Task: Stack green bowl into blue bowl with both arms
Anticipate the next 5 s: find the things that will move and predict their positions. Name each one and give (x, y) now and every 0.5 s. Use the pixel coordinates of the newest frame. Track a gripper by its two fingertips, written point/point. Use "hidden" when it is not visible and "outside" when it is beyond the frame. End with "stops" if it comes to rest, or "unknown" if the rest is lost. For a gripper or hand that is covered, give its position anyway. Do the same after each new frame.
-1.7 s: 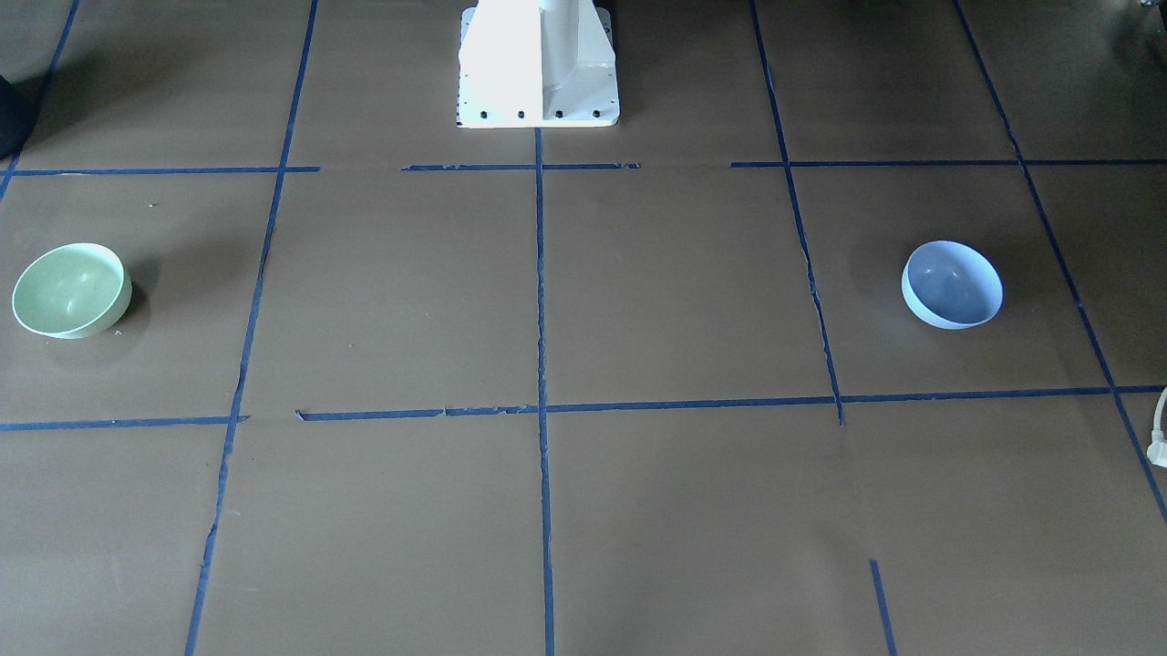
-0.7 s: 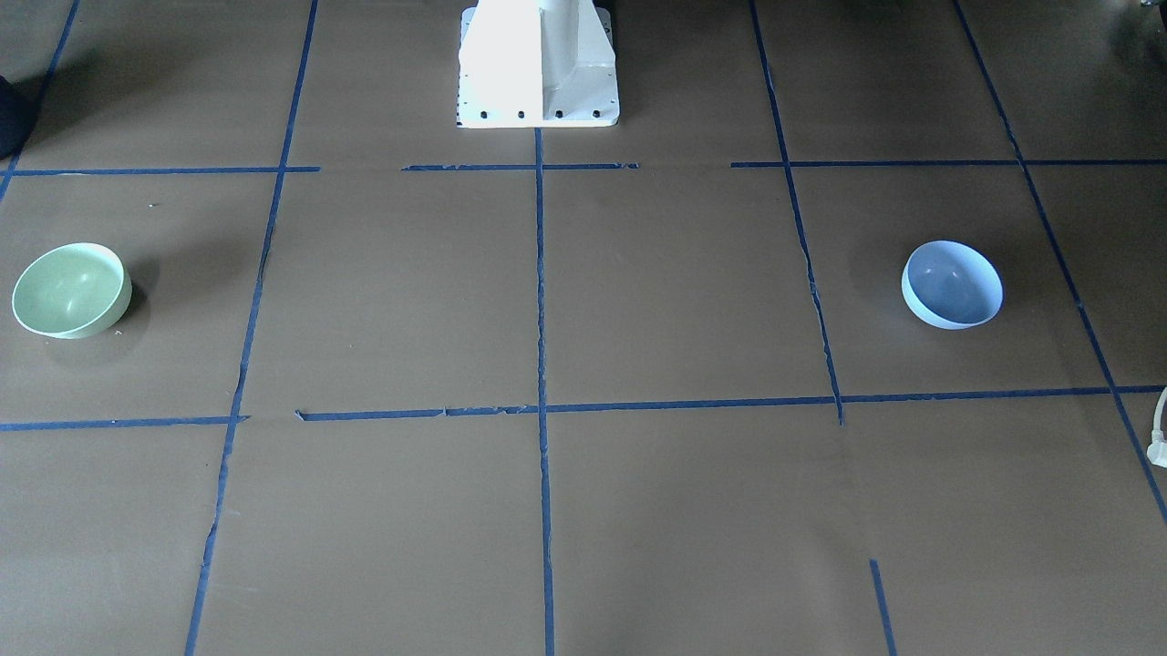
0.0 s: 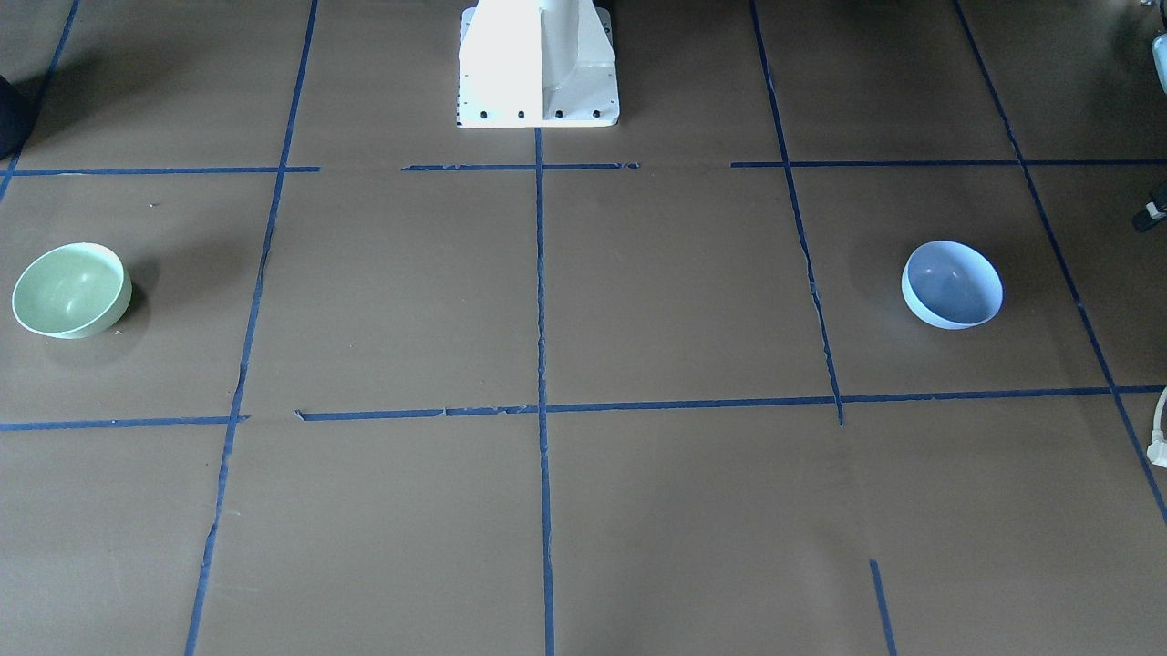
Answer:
blue bowl: (952, 286) (952, 286) (952, 286) (950, 285) (938, 276) (926, 267) (878, 270) (726, 305) (653, 310) (580, 316) (543, 319)
robot's left gripper: outside/(1140, 228) (1085, 254)/(1035, 254) (1027, 267)/(979, 270) (1002, 278)/(953, 279) (987, 282)/(944, 283) (960, 276)/(955, 276) (913, 269)/(911, 269) (748, 301)/(745, 302) (596, 307)/(593, 308) (578, 308)/(575, 309) (584, 303)/(566, 308)

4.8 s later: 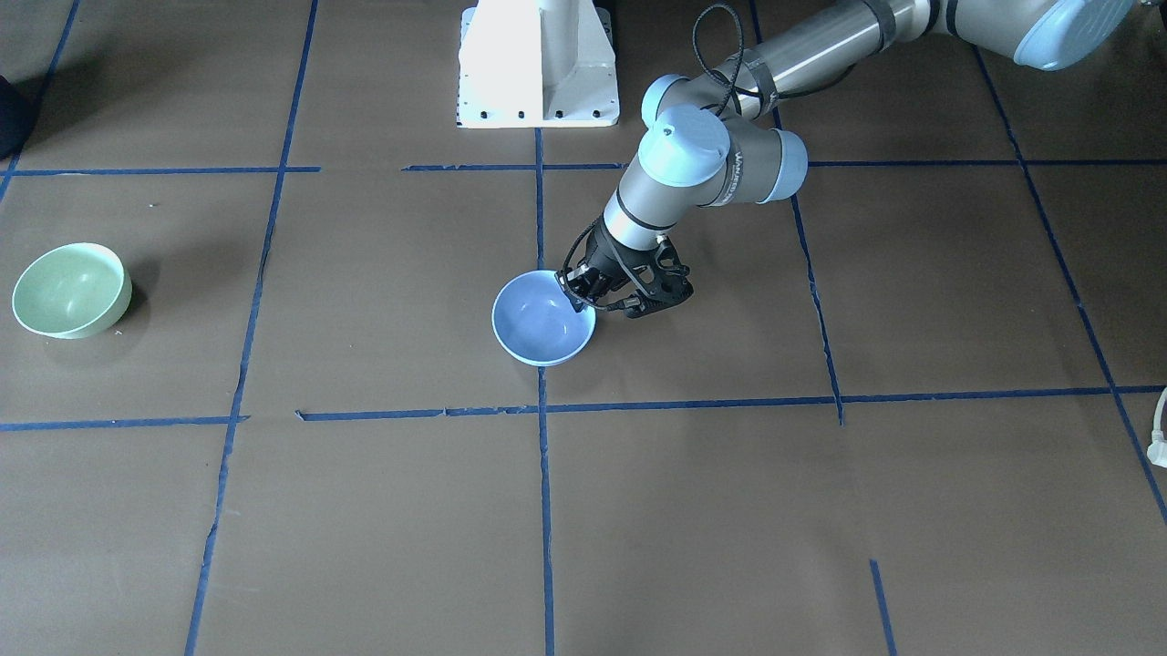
green bowl: (71, 292) (71, 292) (71, 292) (71, 292) (71, 292) (71, 292) (74, 291) (77, 290) (102, 290) (186, 288) (335, 284)
robot's left gripper: (579, 306)/(573, 308) (608, 301)/(569, 313) (701, 293)/(649, 312) (771, 268)/(721, 285) (850, 244)/(787, 255) (877, 223)/(811, 233) (882, 223)/(815, 233) (885, 223)/(819, 233) (936, 229)/(868, 236) (1020, 229)/(947, 228) (1073, 225)/(997, 220)
robot's right gripper: outside outside outside outside (37, 304)/outside (40, 303)/outside (44, 304)/(5, 301) (40, 293)/(38, 293) (62, 285)/(60, 285) (149, 308)/(146, 309) (347, 293)/(343, 293)

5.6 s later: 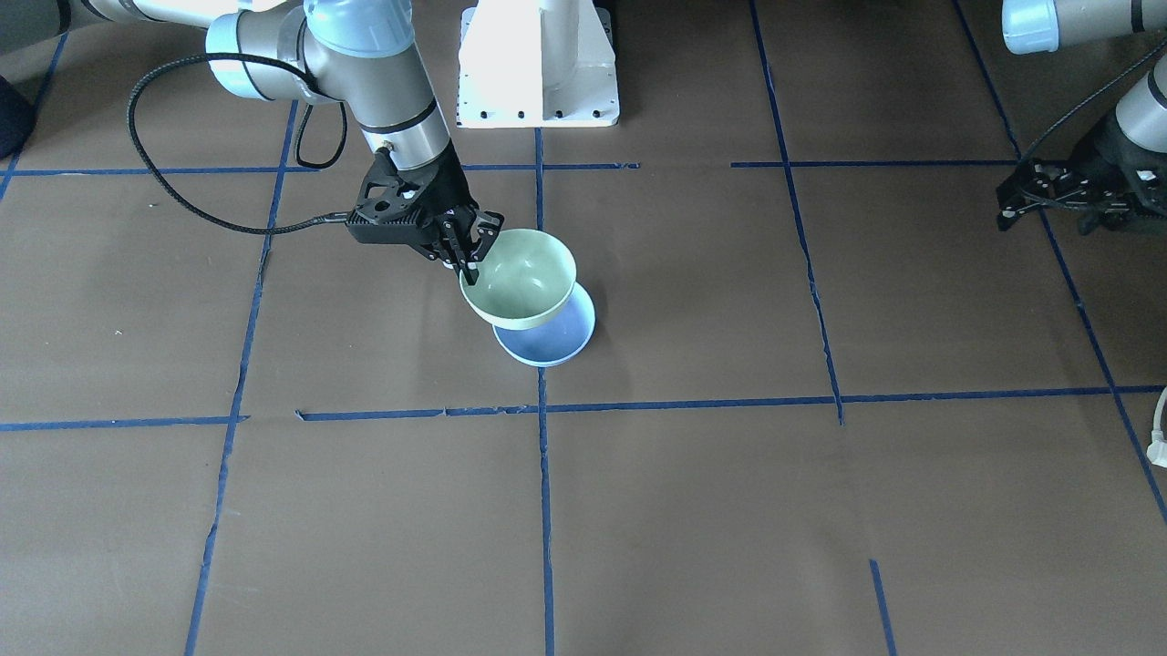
green bowl: (518, 279) (525, 283) (532, 287) (537, 295) (541, 309) stops
robot's left gripper: (1076, 230)/(1002, 226) (1077, 231)/(1002, 228) (1077, 232)/(1002, 228) (1076, 232)/(1002, 228) (1075, 232)/(1001, 228) (1076, 232)/(1002, 228) (1128, 232)/(1053, 235) (1153, 225)/(1078, 229) outside/(1128, 228) outside outside
robot's right gripper: (470, 277)/(467, 277) (479, 287)/(476, 287) (492, 292)/(489, 292) (492, 292)/(488, 292) (508, 291)/(480, 290) (502, 295)/(441, 293) (346, 294)/(270, 297) (58, 297)/outside outside outside outside

